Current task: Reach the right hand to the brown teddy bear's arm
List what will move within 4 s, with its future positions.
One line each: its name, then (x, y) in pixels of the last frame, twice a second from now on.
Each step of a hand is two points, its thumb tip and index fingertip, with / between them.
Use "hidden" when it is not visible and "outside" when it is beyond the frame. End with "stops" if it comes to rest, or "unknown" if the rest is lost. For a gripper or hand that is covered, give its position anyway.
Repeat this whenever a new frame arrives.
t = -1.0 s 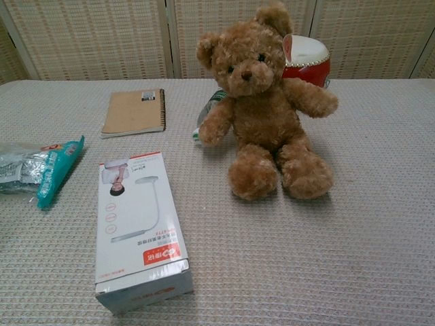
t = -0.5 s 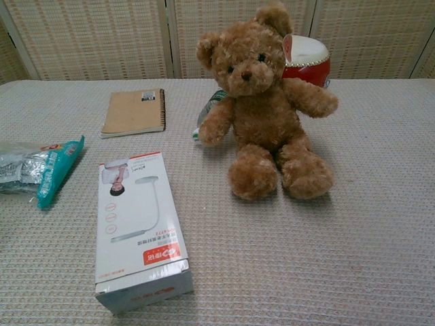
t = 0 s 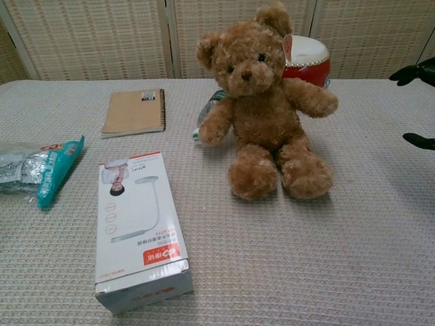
robot hand: (404, 136)/(391, 78) (347, 124)/(334, 79) (328, 117)/(316, 76) (322, 122)/(312, 84) (324, 116)/(316, 84) (332, 112)/(323, 81) (335, 113)/(325, 82) (339, 122)/(329, 86) (363, 140)/(349, 78)

